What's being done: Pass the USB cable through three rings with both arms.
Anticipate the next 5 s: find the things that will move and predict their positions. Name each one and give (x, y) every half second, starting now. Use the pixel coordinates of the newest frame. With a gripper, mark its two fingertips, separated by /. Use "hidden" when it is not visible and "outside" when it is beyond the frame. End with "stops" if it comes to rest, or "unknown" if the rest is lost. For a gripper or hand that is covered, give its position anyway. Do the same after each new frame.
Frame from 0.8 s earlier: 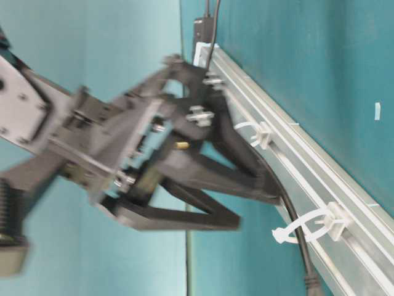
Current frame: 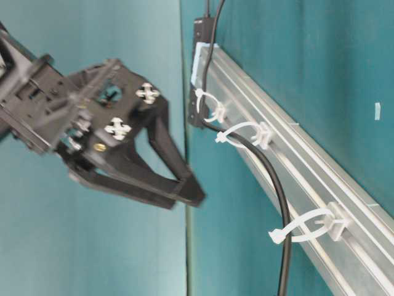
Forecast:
black gripper: (201, 201)/(172, 205) (178, 178)/(154, 178) (158, 144)/(143, 143) (155, 142)/(141, 141) (152, 140)/(140, 138) (151, 155)/(148, 152) (144, 173)/(148, 167) (141, 180)/(146, 175) (113, 182)/(122, 172) (47, 165)/(58, 154) (7, 143)/(12, 139)

